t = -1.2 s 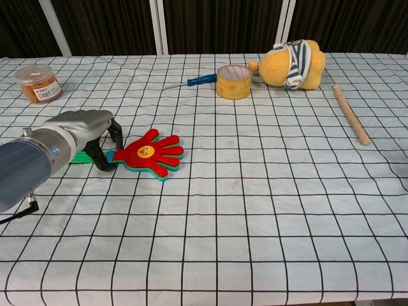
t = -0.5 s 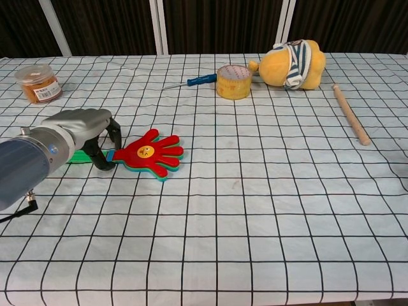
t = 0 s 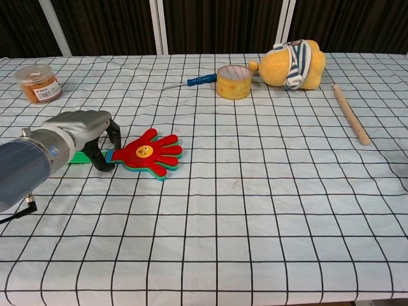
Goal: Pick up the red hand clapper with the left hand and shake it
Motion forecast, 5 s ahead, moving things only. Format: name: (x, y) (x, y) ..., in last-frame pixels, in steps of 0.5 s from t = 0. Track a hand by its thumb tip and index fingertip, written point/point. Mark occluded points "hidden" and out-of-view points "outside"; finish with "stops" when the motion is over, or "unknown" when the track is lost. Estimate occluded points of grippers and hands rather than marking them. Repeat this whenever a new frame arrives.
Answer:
red hand clapper with green handle: (126, 154) (127, 154) (135, 147) (148, 129) (160, 101) (173, 64) hidden (127, 44) (112, 85) hidden (84, 88)
left five-fingered robot hand: (112, 167)/(119, 150) (113, 165)/(119, 149) (122, 156)/(125, 141) (137, 138)/(138, 122) (150, 112)/(150, 95) (152, 47)/(149, 35) (131, 13)/(125, 3) (115, 57)/(111, 33) (99, 94)/(99, 74) outside (73, 96)/(71, 78)

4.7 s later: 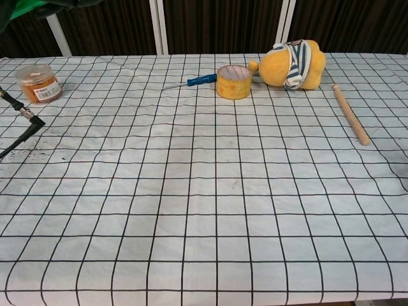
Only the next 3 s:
red hand clapper with green handle: hidden (84, 88) hidden (172, 78) (171, 107) (157, 128) (148, 148)
left five-fingered robot hand: outside (73, 96)/(71, 78) outside (157, 87)/(161, 68) (157, 114)/(162, 96) (144, 133)/(149, 118) (122, 148)/(137, 97)

